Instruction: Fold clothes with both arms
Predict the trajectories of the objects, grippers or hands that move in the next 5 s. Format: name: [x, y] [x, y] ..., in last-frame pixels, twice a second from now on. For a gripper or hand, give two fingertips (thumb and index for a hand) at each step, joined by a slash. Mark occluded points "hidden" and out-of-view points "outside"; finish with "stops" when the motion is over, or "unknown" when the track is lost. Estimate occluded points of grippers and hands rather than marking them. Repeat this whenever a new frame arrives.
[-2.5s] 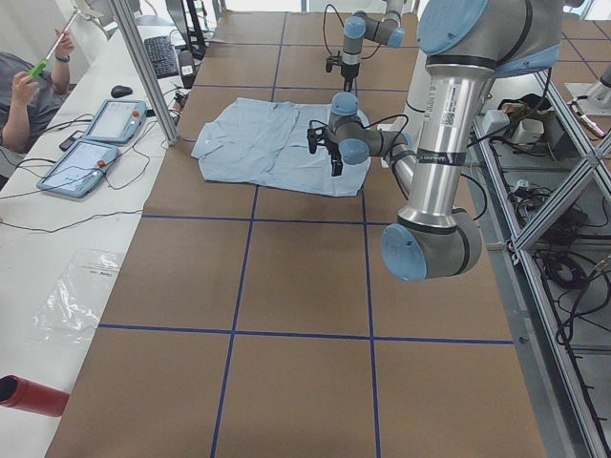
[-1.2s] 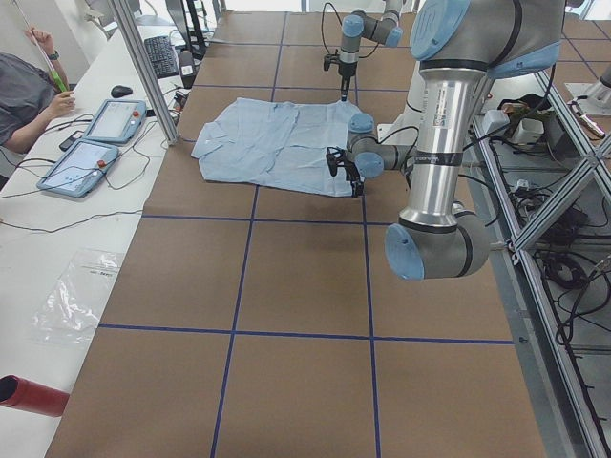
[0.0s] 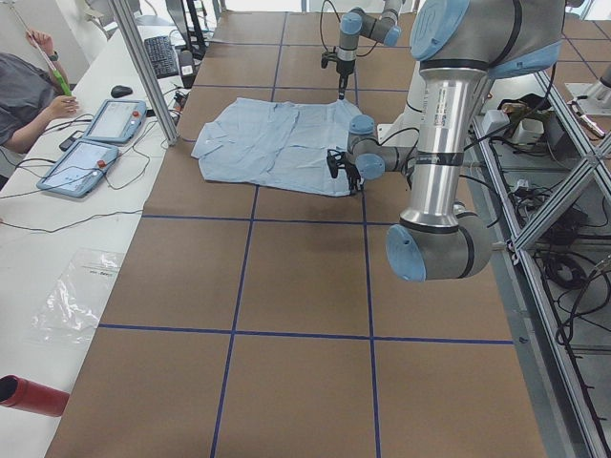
light blue shirt: [281, 146] [278, 146] [276, 145] [274, 145] [272, 145] [266, 143] [259, 142] [252, 141] [249, 140] stops
green-handled reacher stick: [40, 48] [36, 38] [32, 28] [37, 33] [42, 40] [37, 32] [38, 34] stops
robot's left gripper: [352, 196]/[351, 191] [352, 190]/[352, 189] [344, 188]/[344, 187] [340, 188]/[340, 188] [340, 183]/[340, 182] [321, 166]/[321, 166] [286, 151]/[286, 151] [246, 148]/[246, 147] [223, 157]/[223, 157] [215, 171]/[215, 171] [214, 172]/[214, 171]
robot's right gripper: [341, 100]/[341, 100] [341, 99]/[341, 99] [336, 96]/[336, 96] [333, 93]/[333, 93] [330, 91]/[330, 91] [319, 82]/[319, 82] [297, 75]/[297, 75] [267, 70]/[267, 70] [250, 74]/[250, 74] [243, 79]/[243, 79] [242, 78]/[242, 78]

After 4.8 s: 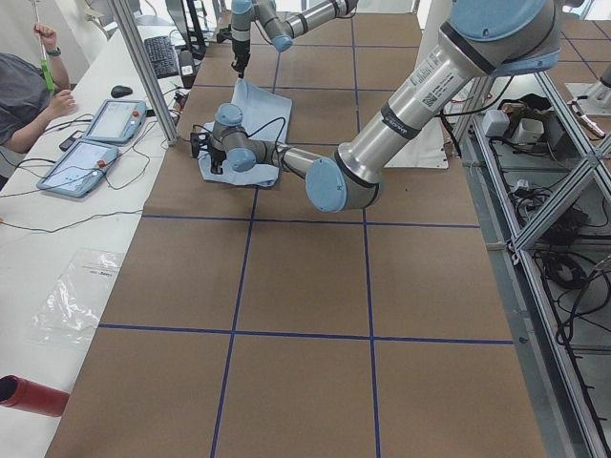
light blue shirt: [246, 136] [246, 139] [245, 142] [245, 142] [245, 142] [246, 142] [264, 130] [281, 119] [298, 114] [315, 114] [332, 113]
green-handled reacher stick: [41, 40] [40, 35] [38, 31] [37, 36] [37, 38] [38, 27] stops
robot's left gripper: [214, 172]/[214, 172] [213, 174]/[213, 168] [211, 178]/[209, 158] [217, 175]/[215, 155] [218, 176]/[216, 156] [219, 179]/[216, 159] [219, 182]/[217, 161] [221, 176]/[219, 155] [225, 177]/[223, 156] [228, 177]/[226, 156] [249, 161]/[248, 140]
robot's right gripper: [242, 78]/[242, 78] [242, 80]/[243, 78] [243, 85]/[251, 77] [273, 95]/[279, 88] [285, 106]/[290, 97] [288, 107]/[291, 102] [291, 102]/[291, 102] [315, 85]/[315, 85] [365, 85]/[365, 85] [401, 90]/[401, 90] [375, 91]/[376, 85]

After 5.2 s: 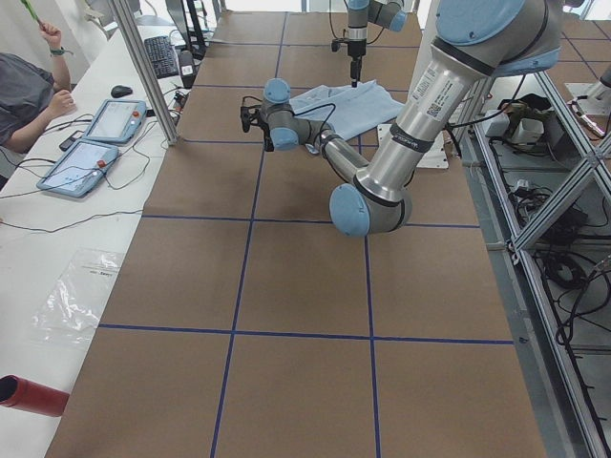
light blue shirt: [340, 113] [340, 113] [340, 114] [339, 114] [339, 114] [318, 126] [301, 133] [287, 138] [279, 141] stops
green-handled reacher stick: [43, 27] [45, 30] [44, 34] [44, 38] [43, 42] [41, 37] [42, 36] [45, 36] [45, 32] [44, 25] [44, 26]
robot's left gripper: [267, 150]/[265, 129] [305, 146]/[301, 127] [317, 155]/[313, 138] [317, 153]/[315, 143] [310, 147]/[310, 147] [272, 157]/[272, 157] [235, 152]/[235, 152] [219, 154]/[219, 154] [212, 162]/[212, 161] [214, 167]/[213, 152] [233, 165]/[233, 142]
robot's right gripper: [355, 88]/[358, 82] [332, 80]/[337, 76] [329, 79]/[334, 75] [328, 79]/[333, 75] [327, 80]/[332, 75] [324, 79]/[329, 74] [321, 79]/[326, 74] [319, 81]/[325, 76] [317, 85]/[323, 80] [312, 97]/[316, 91] [316, 114]/[317, 103]

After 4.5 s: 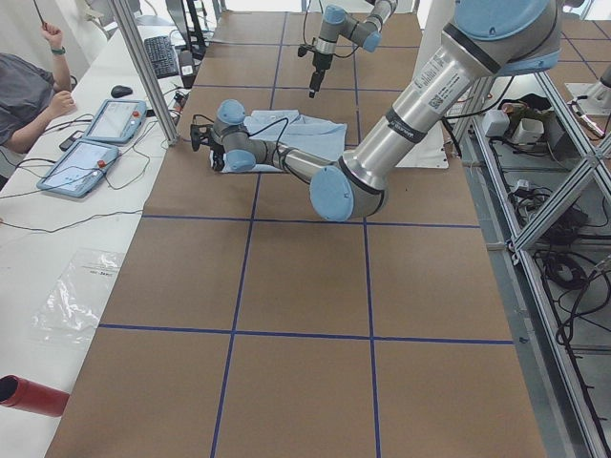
robot's left gripper: [215, 168]/[214, 151] [234, 164]/[235, 141] [241, 159]/[242, 136] [242, 160]/[242, 137] [242, 160]/[242, 137] [245, 159]/[245, 137] [247, 159]/[248, 136] [253, 158]/[253, 136] [289, 155]/[286, 134] [331, 156]/[325, 137] [341, 171]/[334, 153]
robot's right gripper: [312, 98]/[316, 92] [316, 115]/[317, 104] [324, 131]/[321, 117] [330, 133]/[326, 119] [331, 134]/[327, 119] [331, 127]/[327, 112] [329, 107]/[324, 92] [322, 104]/[318, 90] [324, 102]/[320, 90] stops

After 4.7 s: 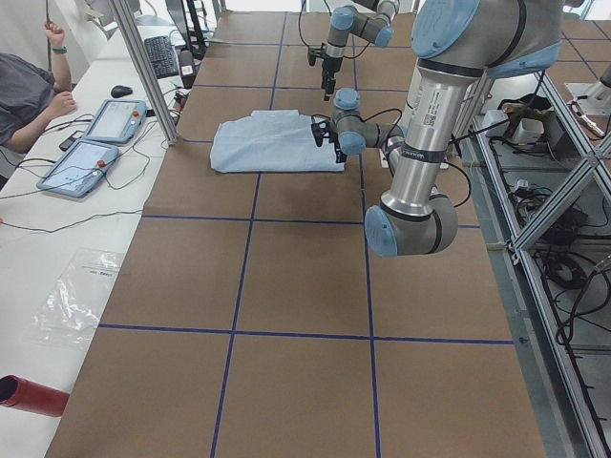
robot's left gripper: [337, 162]/[331, 144] [341, 172]/[335, 155] [342, 173]/[336, 157] [342, 174]/[337, 159] [341, 172]/[338, 163] [341, 168]/[339, 163] [340, 163]/[340, 163] stops
robot's right gripper: [326, 101]/[323, 90] [326, 101]/[323, 90] [326, 101]/[323, 90] [326, 101]/[323, 90] [326, 101]/[323, 90] [326, 101]/[323, 90] [327, 102]/[325, 91] [336, 115]/[340, 105] [334, 126]/[343, 117] [333, 131]/[343, 121] [334, 133]/[344, 123]

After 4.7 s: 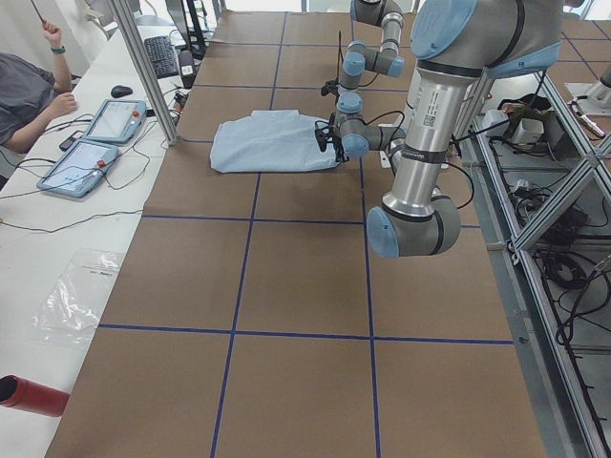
light blue shirt: [277, 143] [277, 143] [277, 143] [277, 143] [277, 143] [277, 142] [283, 139] [291, 139] [300, 141] [306, 142] [300, 144]
hand on the left: [45, 28]/[44, 22] [44, 28]/[43, 22] [43, 28]/[42, 23] [43, 29]/[42, 23] [44, 29]/[44, 24] [46, 30]/[46, 25] [44, 29]/[44, 24] [41, 27]/[40, 22] [38, 25]/[37, 19] stops
robot's left gripper: [338, 161]/[338, 161] [337, 161]/[337, 161] [337, 161]/[337, 161] [337, 162]/[337, 162] [337, 163]/[337, 163] [337, 159]/[337, 159] [342, 142]/[342, 142] [367, 122]/[367, 121] [374, 121]/[374, 121] [347, 129]/[347, 129] [313, 131]/[313, 131]
robot's right gripper: [333, 132]/[344, 122] [334, 132]/[345, 123] [335, 132]/[344, 123] [336, 132]/[342, 126] [339, 130]/[339, 129] [339, 126]/[339, 126] [343, 115]/[344, 115] [358, 103]/[358, 103] [359, 99]/[359, 99] [330, 100]/[330, 100] [304, 104]/[304, 104]

